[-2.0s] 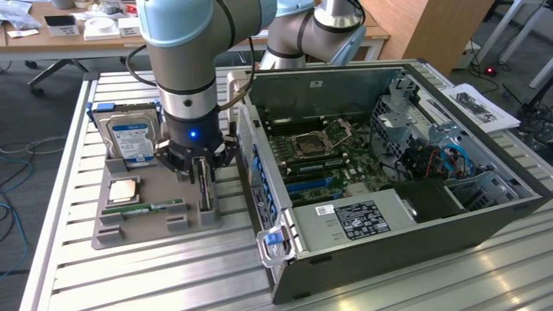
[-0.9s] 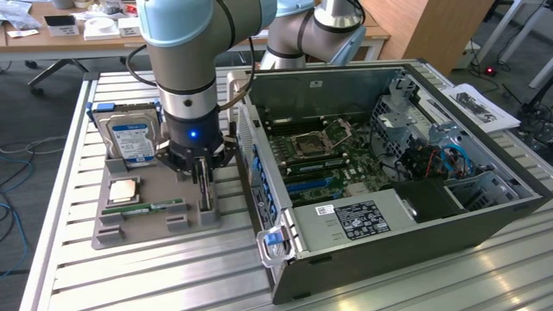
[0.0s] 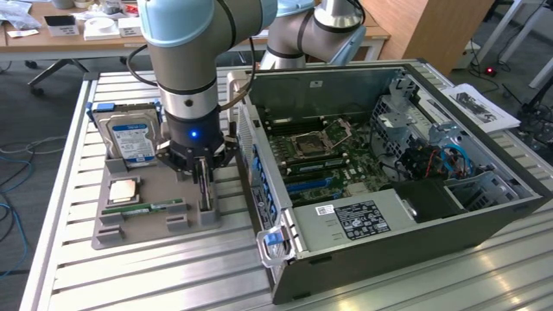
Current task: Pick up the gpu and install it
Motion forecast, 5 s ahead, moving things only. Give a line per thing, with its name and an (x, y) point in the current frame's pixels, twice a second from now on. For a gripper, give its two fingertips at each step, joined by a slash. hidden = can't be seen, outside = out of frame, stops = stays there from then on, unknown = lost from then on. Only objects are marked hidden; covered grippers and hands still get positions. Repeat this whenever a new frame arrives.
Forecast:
graphics card: (203, 181) (204, 181) (204, 181) (204, 181) (204, 181) (204, 181) (204, 181) (204, 179) (204, 177) (203, 173) (202, 169)
gripper: (210, 179)/(196, 181) (210, 179)/(197, 181) (208, 180)/(199, 181) (208, 180)/(199, 181) (208, 179)/(199, 181) (208, 179)/(199, 181) (208, 179)/(199, 181) (208, 177)/(198, 179) (207, 174)/(198, 176) (207, 170)/(197, 171) (206, 165)/(197, 167)

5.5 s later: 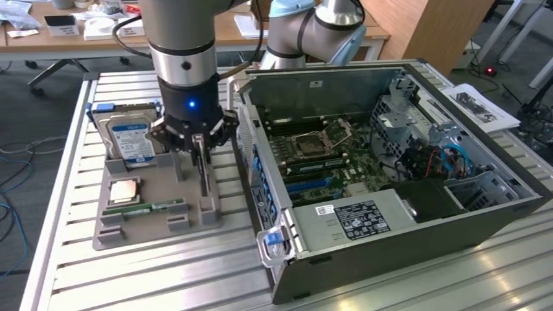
graphics card: (201, 164) (201, 159) (200, 155) (199, 149) (198, 144) (198, 138) (197, 132) (196, 124) (195, 117) (195, 109) (194, 103)
gripper: (206, 161)/(196, 162) (206, 157)/(195, 158) (205, 152)/(195, 154) (205, 148)/(194, 149) (204, 143)/(194, 144) (204, 138)/(193, 139) (203, 131)/(192, 132) (202, 124)/(191, 125) (201, 116)/(190, 117) (201, 109)/(189, 110) (200, 103)/(188, 104)

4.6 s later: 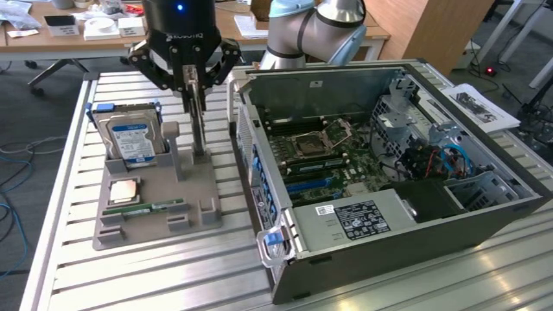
graphics card: (194, 107) (194, 102) (194, 96) (194, 95) (194, 95) (195, 95) (198, 94) (204, 94) (209, 93) (215, 93) (221, 92)
gripper: (201, 108)/(189, 109) (200, 102)/(188, 103) (200, 98)/(187, 99) (200, 98)/(187, 99) (200, 98)/(187, 99) (200, 98)/(188, 99) (204, 97)/(191, 98) (208, 97)/(196, 98) (214, 96)/(201, 98) (219, 96)/(207, 97) (225, 95)/(214, 97)

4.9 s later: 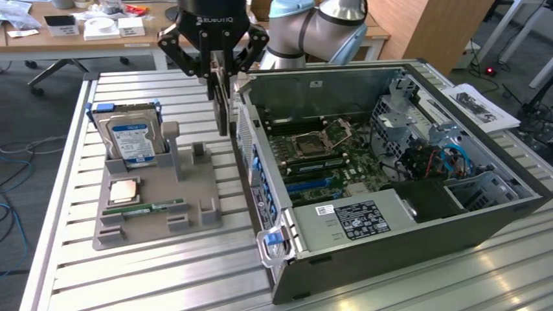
graphics card: (219, 92) (227, 92) (234, 91) (241, 91) (248, 90) (256, 90) (264, 89) (273, 89) (281, 88) (289, 87) (299, 87)
gripper: (224, 96)/(212, 97) (230, 95)/(219, 96) (237, 95)/(225, 96) (243, 94)/(232, 95) (251, 93)/(239, 94) (258, 93)/(247, 94) (266, 92)/(255, 93) (274, 91)/(263, 92) (282, 91)/(271, 91) (290, 90)/(279, 91) (298, 89)/(288, 90)

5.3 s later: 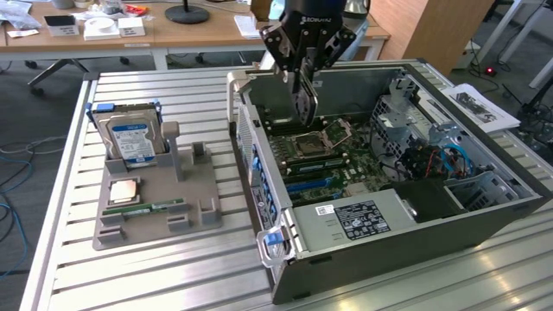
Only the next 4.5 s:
graphics card: (304, 86) (312, 86) (320, 85) (329, 85) (337, 84) (346, 84) (354, 84) (362, 83) (370, 83) (378, 82)
gripper: (303, 89)/(293, 90) (312, 88)/(302, 89) (321, 87)/(311, 88) (329, 87)/(319, 87) (337, 86)/(327, 87) (346, 85)/(336, 86) (354, 84)/(345, 85) (363, 84)/(354, 84) (371, 83)/(362, 84) (380, 82)/(371, 83)

